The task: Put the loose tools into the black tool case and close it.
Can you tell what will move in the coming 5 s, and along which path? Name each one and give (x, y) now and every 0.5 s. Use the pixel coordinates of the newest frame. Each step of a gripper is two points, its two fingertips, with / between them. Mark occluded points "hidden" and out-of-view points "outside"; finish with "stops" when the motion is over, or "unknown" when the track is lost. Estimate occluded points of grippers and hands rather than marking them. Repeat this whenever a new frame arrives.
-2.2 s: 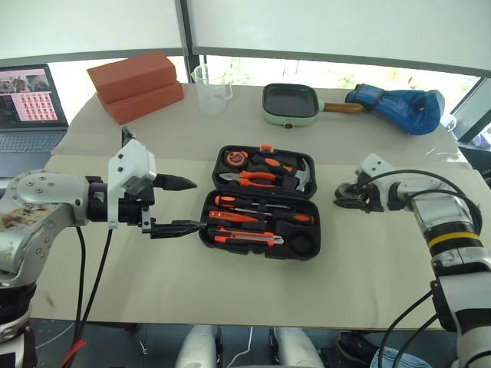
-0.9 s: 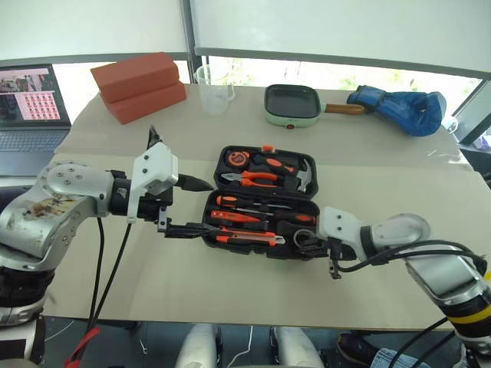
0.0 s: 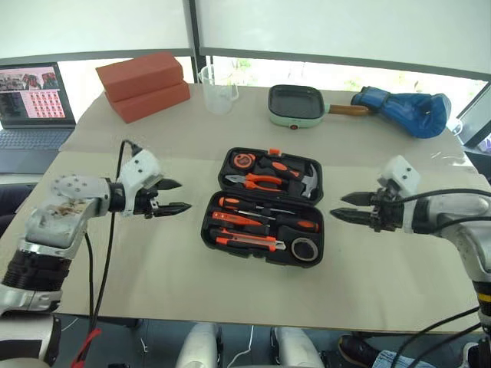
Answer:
black tool case: (265, 207) (263, 209) (263, 225) (265, 245) (266, 245) (267, 244) (270, 234) (275, 222) (272, 223) (257, 242) (248, 254)
black tape roll: (305, 249) (303, 253) (306, 272) (311, 297) (312, 296) (314, 295) (319, 286) (323, 275) (315, 272) hidden hidden
left gripper: (183, 185)/(192, 205) (196, 201)/(199, 212) (202, 224)/(201, 230) (192, 227)/(197, 237) (199, 201)/(215, 210) (215, 200)/(227, 204) (213, 194)/(219, 198) (213, 187)/(216, 192) (209, 188)/(211, 194) (162, 203)/(180, 218) (149, 197)/(165, 212)
right gripper: (340, 199)/(329, 212) (328, 210)/(323, 217) (323, 230)/(322, 234) (334, 236)/(329, 245) (340, 215)/(326, 227) (329, 214)/(318, 220) (327, 207)/(321, 211) (332, 198)/(328, 202) (334, 204)/(329, 209) (345, 250)/(338, 268) (337, 292)/(333, 305)

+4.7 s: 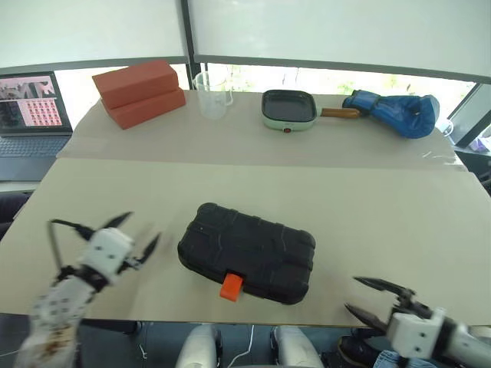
black tool case: (248, 254) (248, 254) (250, 254) (257, 240) (263, 241) (260, 241) (260, 241) (258, 237) (255, 233) stops
left gripper: (133, 212)/(161, 232) (160, 188)/(167, 198) (201, 195)/(204, 201) (195, 218)/(196, 222) (232, 188)/(233, 192) (259, 243)/(260, 248) (263, 239)/(264, 245) (267, 237)/(268, 242) (272, 234)/(272, 240) stops
right gripper: (353, 278)/(344, 304) (326, 302)/(325, 306) (292, 309)/(291, 314) (304, 259)/(303, 263) (324, 263)/(322, 266) (295, 269)/(294, 274) (282, 273)/(279, 278) (280, 259)/(278, 264) (279, 246)/(277, 250) (280, 250)/(279, 254) (279, 254)/(277, 259)

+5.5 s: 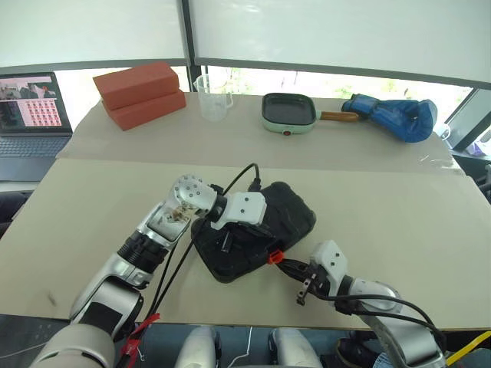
left gripper: (273, 232)/(272, 238) (277, 233)/(276, 238) (279, 233)/(278, 239) (279, 234)/(278, 239) (279, 234)/(278, 239) (282, 235)/(281, 240) (282, 235)/(281, 240) (282, 234)/(281, 240) (283, 234)/(282, 239) stops
right gripper: (278, 259)/(276, 264) (288, 257)/(274, 268) (286, 255)/(273, 265) (284, 256)/(271, 265) (282, 257)/(270, 265) (287, 258)/(275, 265) (292, 254)/(278, 266) (297, 254)/(280, 270) (297, 267)/(289, 274) (288, 265)/(283, 270) (282, 263)/(278, 266)

